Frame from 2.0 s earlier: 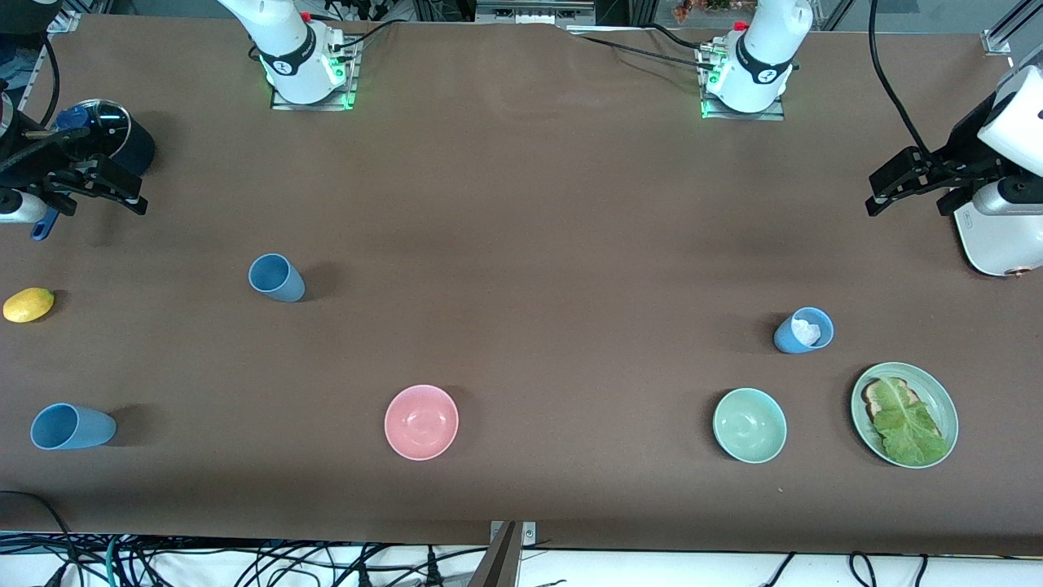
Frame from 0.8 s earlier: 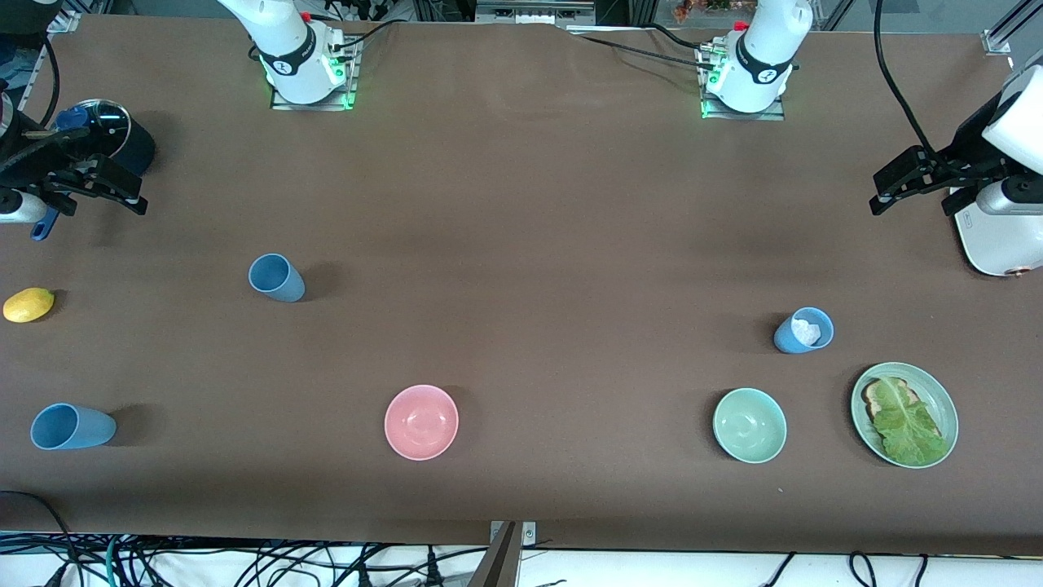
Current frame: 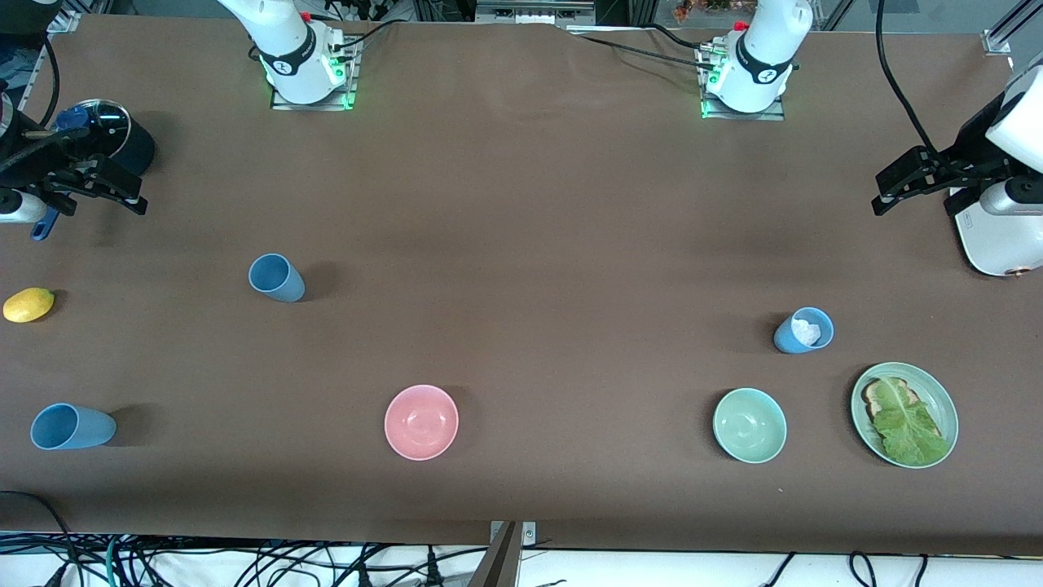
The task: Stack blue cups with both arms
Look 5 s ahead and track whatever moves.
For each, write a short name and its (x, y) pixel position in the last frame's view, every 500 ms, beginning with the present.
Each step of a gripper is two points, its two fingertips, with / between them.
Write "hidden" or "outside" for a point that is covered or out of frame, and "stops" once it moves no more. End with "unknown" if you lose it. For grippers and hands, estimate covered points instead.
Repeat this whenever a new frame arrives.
robot's left gripper: (877, 208)/(944, 209) (877, 208)/(944, 209) (880, 231)/(947, 231) (876, 303)/(937, 305) (863, 333)/(919, 335) (848, 335)/(900, 337) (832, 324)/(880, 326) (819, 317)/(865, 319) (808, 322)/(852, 323) (802, 327)/(844, 327) (814, 332)/(825, 332)
robot's right gripper: (76, 210)/(141, 209) (76, 210)/(141, 209) (76, 210)/(141, 209) (76, 210)/(141, 209) (76, 210)/(141, 209) (76, 210)/(141, 209) (76, 210)/(141, 209) (76, 210)/(141, 209) (76, 210)/(141, 209) (94, 221)/(156, 220) (148, 258)/(202, 257)

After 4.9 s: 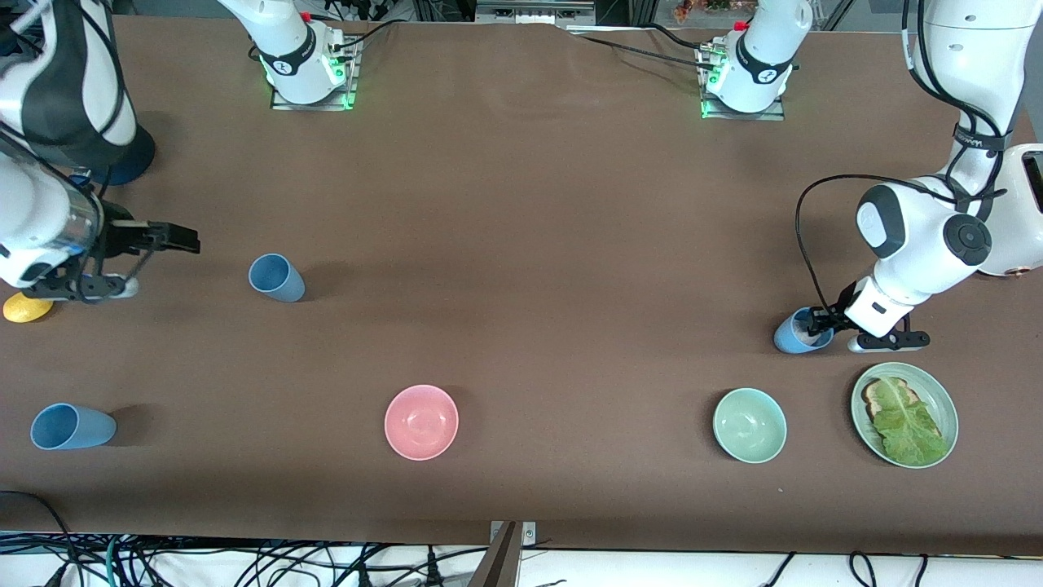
blue cup with crumpled paper: (803, 331) (807, 333) (764, 323) (722, 312) (642, 283) (561, 266) (528, 272) (521, 281) stops
empty blue cup: (277, 277) (277, 277) (277, 277) (277, 277) (277, 277) (278, 275) (296, 272) (340, 265) (379, 260) (420, 257) (475, 255)
robot's left gripper: (811, 332)/(828, 331) (823, 338)/(826, 338) (830, 340)/(833, 339) (752, 321)/(755, 320) (661, 284)/(664, 283) (565, 250)/(568, 248) (537, 267)/(539, 266) (536, 274)/(538, 273) (526, 283)/(545, 272) (536, 281)/(562, 265) (582, 277)/(617, 251)
robot's right gripper: (140, 250)/(195, 249) (189, 276)/(238, 274) (215, 270)/(260, 269) (218, 270)/(262, 268) (224, 271)/(266, 270) (247, 273)/(257, 273) (263, 276)/(266, 276) (317, 263)/(321, 263) (355, 257)/(358, 258) (392, 251)/(395, 251) (451, 254)/(453, 254)

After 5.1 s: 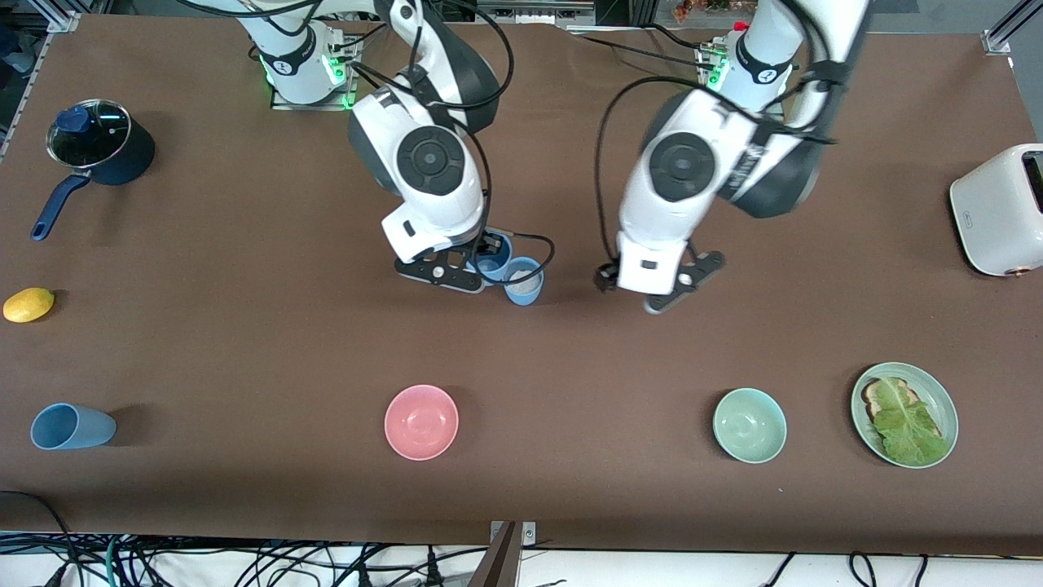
empty blue cup: (491, 254) (518, 254) (525, 259) (525, 260) (525, 261) (524, 269) stops
robot's left gripper: (608, 282)/(646, 256) (721, 294)/(770, 276) (843, 289)/(901, 285) (897, 261)/(961, 264) (897, 231)/(963, 234) (894, 211)/(960, 214) (891, 211)/(957, 215) (877, 211)/(943, 214) (874, 209)/(940, 212) stops
robot's right gripper: (462, 252)/(465, 253) (493, 249)/(495, 250) (500, 253)/(503, 254) (501, 255)/(504, 256) (500, 256)/(503, 257) (501, 261)/(504, 262) (488, 264)/(513, 272) (431, 273)/(480, 284) (336, 296)/(389, 305) (241, 318)/(295, 325) (102, 266)/(162, 272)

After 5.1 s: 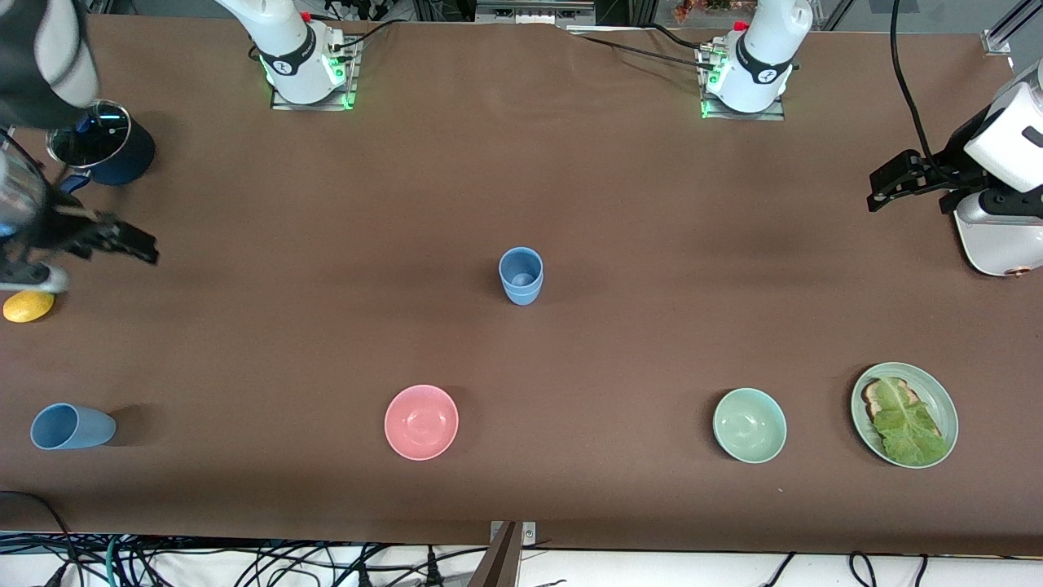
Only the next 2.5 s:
robot's left gripper: (872, 204)/(939, 206) (876, 203)/(943, 206) (888, 203)/(957, 206) stops
robot's right gripper: (91, 251)/(152, 256) (62, 177)/(126, 182) (66, 178)/(130, 184) (82, 190)/(144, 196) stops

